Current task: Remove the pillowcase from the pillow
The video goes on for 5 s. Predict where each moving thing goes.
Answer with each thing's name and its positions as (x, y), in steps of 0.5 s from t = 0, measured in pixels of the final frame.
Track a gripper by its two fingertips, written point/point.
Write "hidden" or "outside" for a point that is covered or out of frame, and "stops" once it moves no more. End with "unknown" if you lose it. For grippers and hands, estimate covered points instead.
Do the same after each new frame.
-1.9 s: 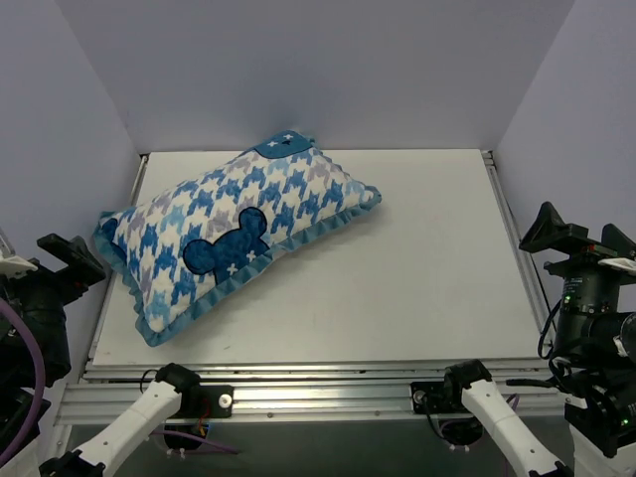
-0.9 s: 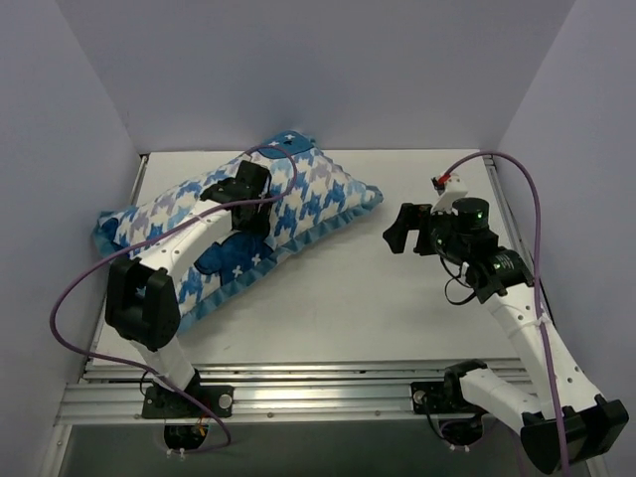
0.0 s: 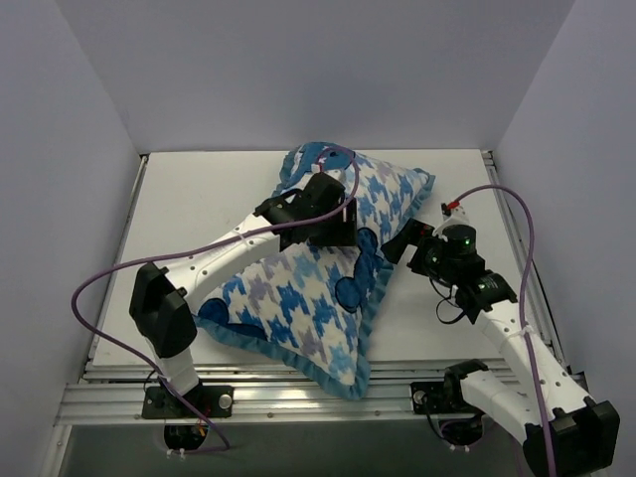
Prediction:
blue and white ruffled pillowcase: (320, 265) (318, 263) (316, 261) (403, 255) (359, 281) (367, 282) (363, 281) (328, 273) (307, 279) (303, 282) (266, 289)
robot's left gripper: (330, 240)/(357, 240) (264, 212)/(299, 210) (269, 248)/(300, 244) (321, 246)/(351, 242) (240, 260)/(272, 250) (270, 198)/(303, 194) (309, 203)/(324, 201) (256, 241)/(256, 241) (208, 274)/(239, 264) (273, 225)/(306, 222) (221, 255)/(252, 241)
robot's right gripper: (382, 247)/(410, 256) (383, 246)/(403, 263) (367, 247)/(367, 247) (378, 178)/(378, 178) (303, 234)/(325, 228) (362, 238)/(398, 238) (361, 275)/(395, 279) (347, 232)/(377, 236) (331, 199)/(363, 198) (387, 231)/(422, 235) (325, 248)/(353, 245)

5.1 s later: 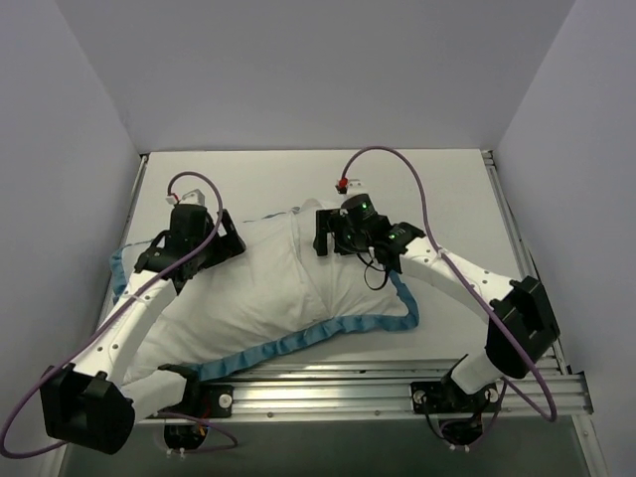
white pillow: hidden hidden hidden hidden hidden hidden hidden hidden (237, 262) (235, 270) (224, 278)
blue and white ruffled pillowcase: (253, 291) (253, 291) (257, 290) (259, 289) (254, 289) (252, 289) (252, 289) (251, 286) (245, 276) (244, 281) (236, 290)
robot's left gripper: (213, 258)/(244, 245) (274, 218)/(310, 222) (288, 246)/(319, 243) (271, 245)/(298, 236) (299, 230)/(331, 244) (327, 240)/(351, 266) (330, 248)/(352, 266) (320, 240)/(320, 240) (287, 225)/(287, 225) (303, 246)/(303, 246) (286, 276)/(309, 285)
robot's right gripper: (315, 245)/(343, 241) (323, 231)/(353, 227) (351, 243)/(369, 243) (376, 268)/(378, 268) (356, 258)/(356, 258) (354, 254)/(354, 254) (356, 255)/(356, 255) (361, 255)/(361, 255) (369, 266)/(369, 266) (371, 274)/(375, 274) (336, 238)/(360, 232)

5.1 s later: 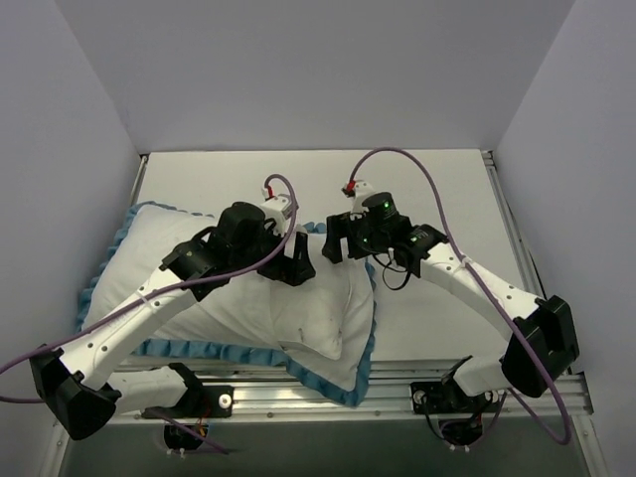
white pillow: (221, 280) (221, 280) (223, 278) (224, 277) (221, 280) (225, 283) (233, 284) (235, 282) (261, 260) (283, 243) (285, 241)
blue and white ruffled pillowcase: (234, 292) (234, 292) (235, 290) (236, 289) (232, 291) (233, 292) (237, 291) (239, 290) (265, 271) (287, 256) (290, 255)
robot's left gripper: (284, 261)/(314, 273) (300, 235)/(333, 241) (310, 243)/(343, 251) (319, 254)/(347, 263) (323, 267)/(324, 268) (305, 265)/(305, 265) (319, 231)/(346, 242) (215, 267)/(251, 257) (252, 240)/(283, 232) (257, 232)/(288, 225) (223, 285)/(253, 273)
robot's right gripper: (325, 250)/(348, 243) (331, 249)/(353, 244) (352, 250)/(359, 250) (351, 253)/(355, 252) (348, 261)/(348, 261) (350, 255)/(350, 255) (371, 234)/(389, 236) (333, 259)/(360, 250) (329, 272)/(357, 264) (318, 262)/(351, 251) (285, 301)/(316, 279)

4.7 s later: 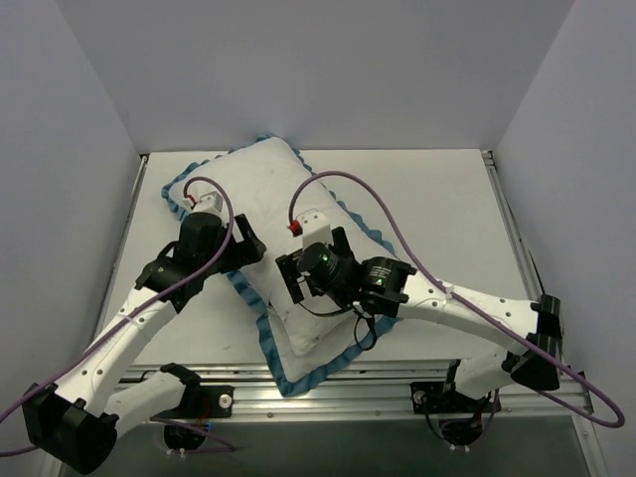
white pillow: (285, 241) (285, 241) (285, 241) (285, 237) (307, 243) (321, 261) (322, 274) (322, 270) (313, 241) (310, 243) (308, 243)
blue and white ruffled pillowcase: (290, 255) (290, 255) (290, 255) (289, 252) (302, 250) (319, 248) (329, 246) (333, 245) (357, 234) stops
robot's left gripper: (233, 257)/(265, 247) (225, 297)/(255, 284) (243, 309)/(270, 297) (264, 304)/(277, 297) (271, 276)/(271, 276) (266, 251)/(268, 250) (232, 261)/(259, 246) (267, 262)/(293, 249) (258, 193)/(286, 185) (253, 256)/(287, 267) (248, 280)/(283, 288)
robot's right gripper: (293, 279)/(326, 261) (285, 303)/(315, 281) (303, 283)/(303, 283) (304, 272)/(305, 272) (316, 256)/(317, 255) (331, 287)/(331, 287) (337, 255)/(363, 244) (345, 274)/(368, 270) (306, 268)/(328, 263) (315, 256)/(339, 250) (323, 276)/(349, 268)

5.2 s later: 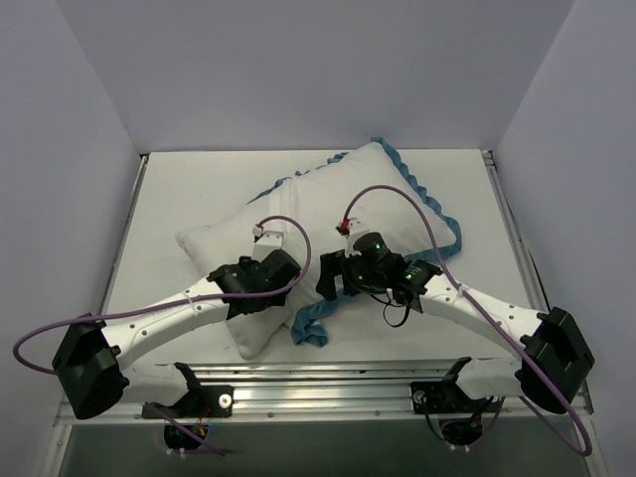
white pillow: (308, 242) (310, 242) (310, 241) (303, 239) (305, 258) (307, 263) (308, 260) (312, 251) (306, 245) (297, 249) (287, 262)
blue and white ruffled pillowcase: (353, 232) (354, 230) (355, 227) (356, 216) (356, 225) (351, 227) (355, 228) (363, 225) stops
robot's left gripper: (252, 289)/(275, 292) (271, 286)/(271, 286) (270, 281)/(271, 281) (242, 265)/(242, 265) (230, 299)/(260, 295) (246, 229)/(277, 225) (278, 238)/(285, 236) (284, 209)/(284, 209) (287, 214)/(288, 214) (275, 218)/(275, 219) (247, 242)/(247, 242)
robot's right gripper: (317, 289)/(342, 279) (298, 312)/(322, 300) (307, 298)/(307, 298) (392, 230)/(392, 230) (396, 235)/(415, 242) (373, 229)/(400, 229) (353, 236)/(380, 233) (328, 209)/(356, 202) (313, 210)/(327, 205) (375, 185)/(375, 185) (400, 187)/(400, 187)

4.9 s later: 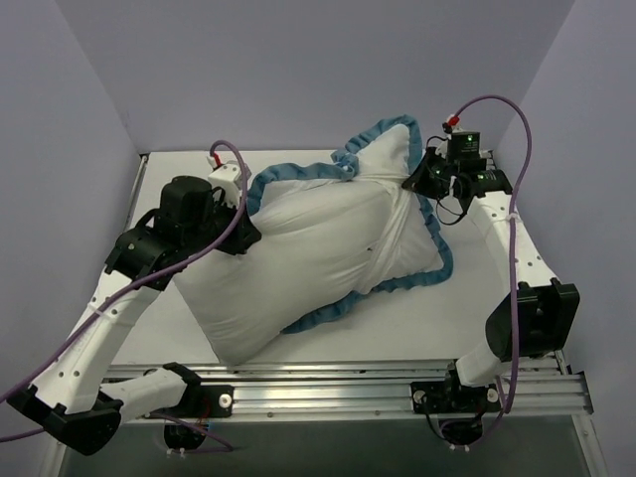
white pillow: (290, 258) (280, 267) (272, 267) (272, 267) (270, 268) (266, 272) (276, 266) (263, 270) (213, 284) (212, 261) (233, 262)
blue and white ruffled pillowcase: (368, 220) (363, 232) (360, 239) (356, 239) (354, 237) (351, 234) (363, 226) (400, 230) (454, 232) (452, 170) (394, 221)
robot's left gripper: (256, 236)/(256, 236) (234, 235)/(255, 237) (281, 235)/(312, 259) (297, 276)/(321, 302) (307, 275)/(308, 276) (308, 266)/(308, 266) (277, 254)/(277, 254) (236, 264)/(236, 264) (202, 250)/(203, 250) (215, 213)/(216, 213) (217, 220)/(253, 216)
robot's right gripper: (406, 185)/(406, 185) (371, 188)/(382, 191) (370, 218)/(396, 221) (373, 244)/(401, 247) (359, 268)/(385, 268) (333, 277)/(357, 273) (370, 228)/(371, 228) (479, 183)/(480, 184) (499, 150)/(500, 151) (458, 96)/(460, 96) (338, 236)/(353, 233)

